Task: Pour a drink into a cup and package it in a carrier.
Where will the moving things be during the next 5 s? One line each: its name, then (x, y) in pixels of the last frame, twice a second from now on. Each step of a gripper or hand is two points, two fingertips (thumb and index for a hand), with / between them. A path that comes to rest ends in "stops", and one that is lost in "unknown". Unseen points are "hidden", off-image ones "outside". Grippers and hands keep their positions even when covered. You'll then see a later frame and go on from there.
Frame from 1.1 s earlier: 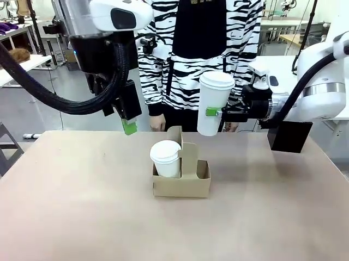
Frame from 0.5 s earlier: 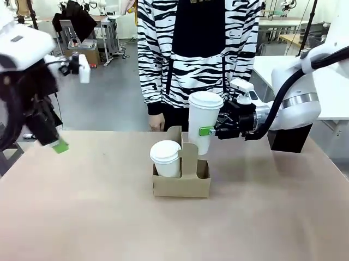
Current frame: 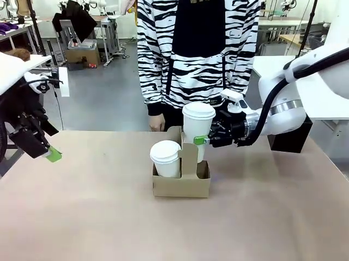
white lidded paper cup: (196, 133) (195, 144) (195, 155) (195, 160) stops
hand on the left: (162, 130)/(158, 132) (162, 130)/(158, 132) (162, 130)/(158, 132) (162, 130)/(158, 132) (162, 130)/(158, 132) (162, 130)/(158, 132) (163, 130)/(158, 132) (163, 130)/(158, 132) (163, 130)/(159, 132) (173, 122)/(169, 125) (182, 128)/(175, 136)
robot's right gripper: (183, 131)/(194, 141) (184, 143)/(195, 152) (184, 155)/(196, 163) (182, 159)/(197, 169) (189, 154)/(205, 166) (204, 145)/(217, 158) (246, 131)/(248, 142) (281, 129)/(271, 136) (290, 132)/(277, 138) stops

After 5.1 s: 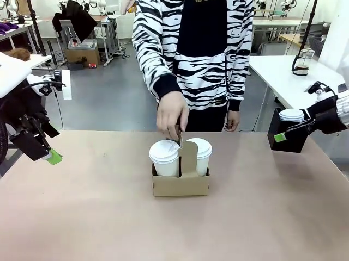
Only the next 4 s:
white lidded paper cup: (196, 162) (207, 134) (217, 105) (227, 77) hidden hidden hidden hidden hidden
white lidded paper cup: (166, 164) (185, 137) (203, 109) (221, 82) (251, 76) (280, 70) (304, 66) stops
brown cardboard cup carrier: (181, 168) (195, 141) (210, 114) (225, 88) (256, 81) (287, 74) (312, 68) stops
hand on the left: (183, 130)/(177, 139) (200, 105)/(195, 112) (217, 80)/(213, 86) (234, 55)/(231, 59) (267, 52)/(264, 55) (300, 48)/(297, 51) (326, 45)/(324, 48) (328, 44)/(325, 48) (285, 76)/(282, 80)
hand on the right: (228, 127)/(226, 130) (219, 115)/(217, 118) (210, 103)/(208, 106) (201, 91)/(198, 95) outside outside outside outside outside

